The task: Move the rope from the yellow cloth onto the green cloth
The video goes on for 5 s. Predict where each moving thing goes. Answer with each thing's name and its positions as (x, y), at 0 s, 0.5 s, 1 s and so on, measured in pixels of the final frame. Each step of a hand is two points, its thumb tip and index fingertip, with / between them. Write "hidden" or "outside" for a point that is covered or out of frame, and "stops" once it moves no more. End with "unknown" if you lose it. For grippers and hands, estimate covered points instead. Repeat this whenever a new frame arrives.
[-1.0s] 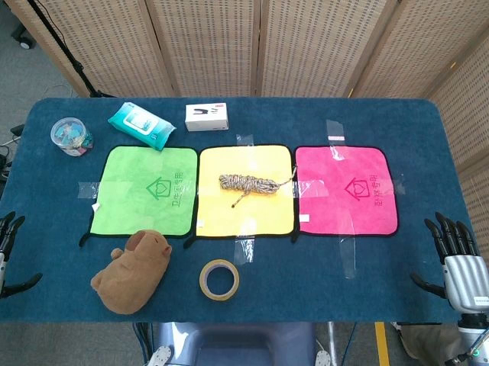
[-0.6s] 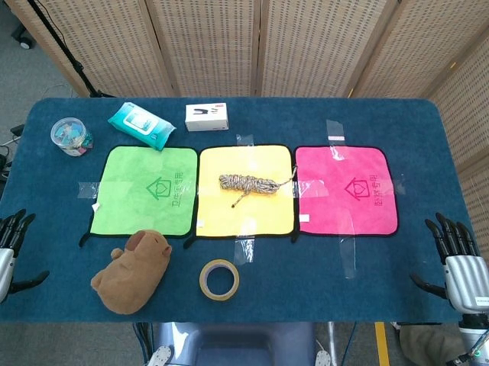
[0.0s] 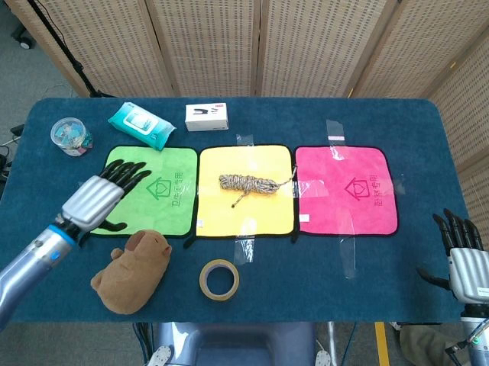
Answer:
coiled speckled rope: (250, 184) (250, 184) (250, 184) (248, 184) (238, 182) (216, 178) (196, 175) (193, 175) (190, 177) (185, 184) (184, 185)
left robot hand: (126, 225)/(151, 172) (196, 213)/(234, 171) (219, 218)/(255, 181) (231, 219)/(267, 184) (214, 218)/(249, 182) (188, 213)/(222, 176) (169, 212)/(200, 172) (153, 214)/(182, 172) (144, 214)/(174, 173) (148, 210)/(177, 167) (182, 221)/(213, 181)
right robot hand: (418, 269)/(434, 214) (431, 266)/(451, 212) (439, 265)/(463, 211) (445, 263)/(470, 210) (445, 263)/(471, 209) (440, 264)/(463, 211) (433, 266)/(454, 212) (428, 266)/(448, 213) stops

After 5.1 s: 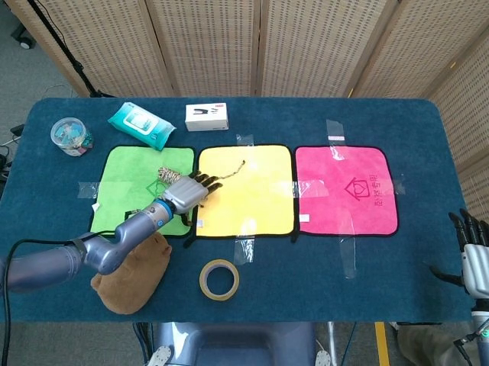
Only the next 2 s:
coiled speckled rope: (184, 185) (184, 185) (173, 185) (144, 185) (134, 185)
left robot hand: (190, 224)/(222, 185) (185, 225)/(218, 187) (161, 224)/(191, 184) (134, 223)/(160, 181) (124, 219)/(148, 176)
right robot hand: (429, 267)/(449, 213) (432, 265)/(454, 213) (429, 267)/(449, 213) (424, 269)/(442, 216) (422, 270)/(438, 216)

